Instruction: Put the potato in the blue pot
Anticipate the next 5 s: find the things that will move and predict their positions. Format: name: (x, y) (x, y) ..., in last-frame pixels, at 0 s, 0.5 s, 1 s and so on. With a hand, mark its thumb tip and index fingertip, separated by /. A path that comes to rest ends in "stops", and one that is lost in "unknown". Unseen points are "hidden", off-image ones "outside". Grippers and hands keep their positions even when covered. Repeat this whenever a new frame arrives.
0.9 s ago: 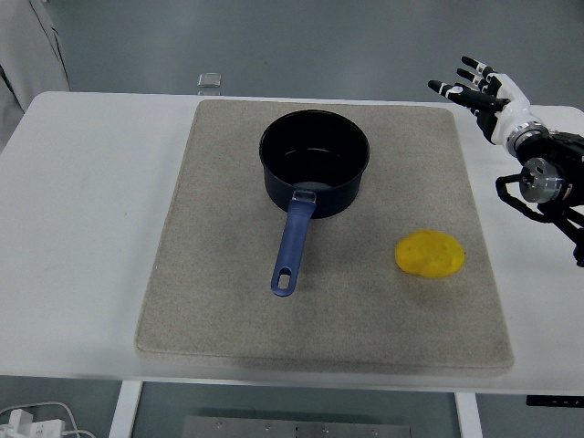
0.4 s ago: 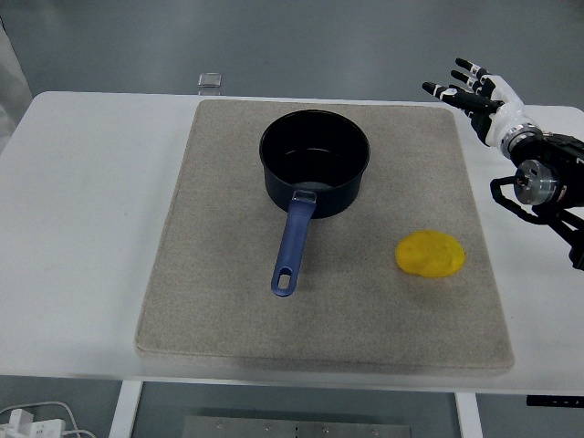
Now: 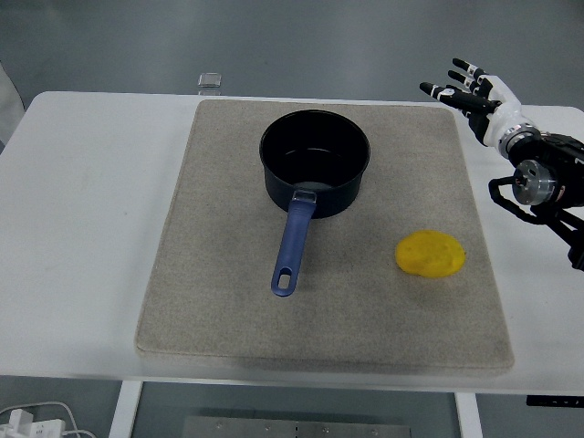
yellow potato: (430, 254) (430, 254) (430, 254) (430, 254) (430, 254) (430, 254) (430, 254) (430, 254) (429, 254) (429, 252) (467, 194)
black and white robot hand: (421, 86)/(454, 61) (420, 84)/(453, 59) (418, 64)/(448, 24) (432, 103)/(451, 42) (460, 181)/(459, 106) (460, 243)/(446, 167) (442, 269)/(426, 197) (434, 278)/(416, 212) (430, 278)/(410, 225) (428, 273)/(409, 227) (464, 216)/(449, 166)

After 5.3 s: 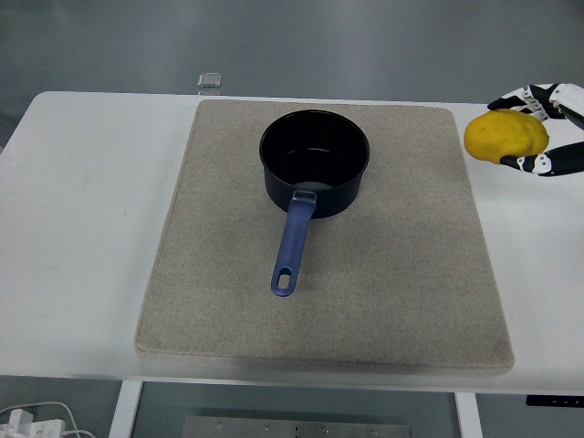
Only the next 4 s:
yellow potato: (506, 137) (449, 111) (388, 96) (339, 113) (322, 145) (321, 151) (319, 163) (315, 184) (312, 184)
black and white robot hand: (501, 160)/(488, 106) (444, 134)/(431, 80) (384, 117)/(370, 65) (335, 133)/(320, 86) (317, 162)/(305, 120) (317, 168)/(306, 124) (318, 168)/(309, 112) (343, 136)/(347, 83) (398, 58)/(430, 33)

